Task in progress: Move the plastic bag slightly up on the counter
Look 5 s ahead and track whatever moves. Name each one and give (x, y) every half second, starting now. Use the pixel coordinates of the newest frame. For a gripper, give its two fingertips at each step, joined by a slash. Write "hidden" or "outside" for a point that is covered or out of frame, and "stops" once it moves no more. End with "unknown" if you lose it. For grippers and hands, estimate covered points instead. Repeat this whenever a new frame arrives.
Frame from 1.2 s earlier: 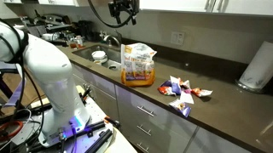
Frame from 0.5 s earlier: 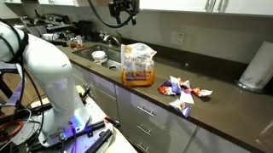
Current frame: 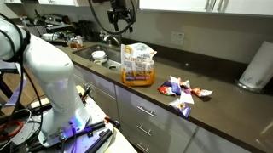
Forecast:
black robot gripper: (117, 31)/(131, 32) (115, 38)/(128, 38) (112, 45)/(125, 45) (115, 47)/(126, 47) (118, 50)/(128, 48) (122, 47)/(128, 46) (126, 44)/(129, 44) (128, 42)/(131, 42) (130, 41)/(133, 41) (129, 39)/(136, 40) (123, 32)/(135, 34)

